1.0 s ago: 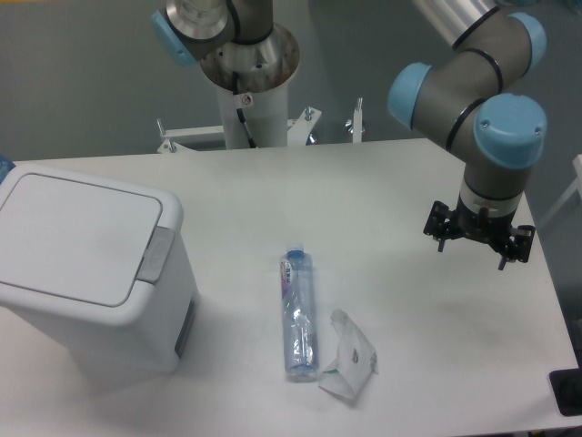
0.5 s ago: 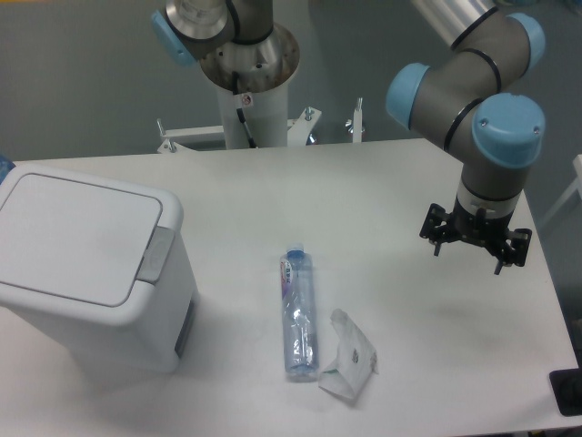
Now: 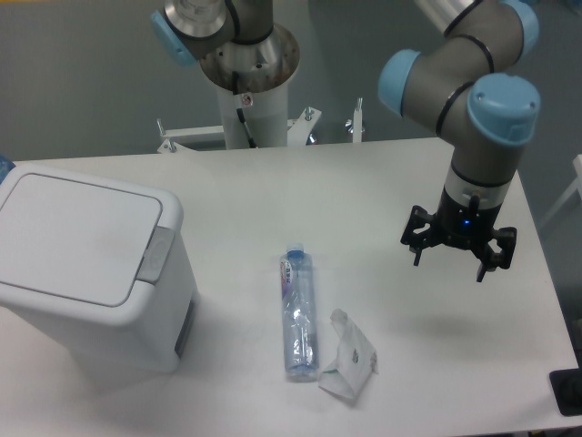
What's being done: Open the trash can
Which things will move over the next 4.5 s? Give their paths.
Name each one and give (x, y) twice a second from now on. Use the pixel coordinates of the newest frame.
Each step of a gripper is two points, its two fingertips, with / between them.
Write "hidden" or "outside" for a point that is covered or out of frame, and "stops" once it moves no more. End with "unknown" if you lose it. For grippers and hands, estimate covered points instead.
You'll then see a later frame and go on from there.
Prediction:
white trash can lid: (76, 238) (76, 238) (76, 238) (76, 238) (76, 238) (76, 238) (76, 237) (75, 236) (46, 215) (17, 194)
gripper: (477, 278)/(419, 261) (456, 289)/(394, 281) (372, 280)/(308, 272) (298, 272)/(230, 262) (258, 270)/(187, 257) (233, 274)/(164, 260) (233, 278)/(165, 264) (233, 279)/(166, 265) (231, 281)/(163, 266) (282, 283)/(214, 276)

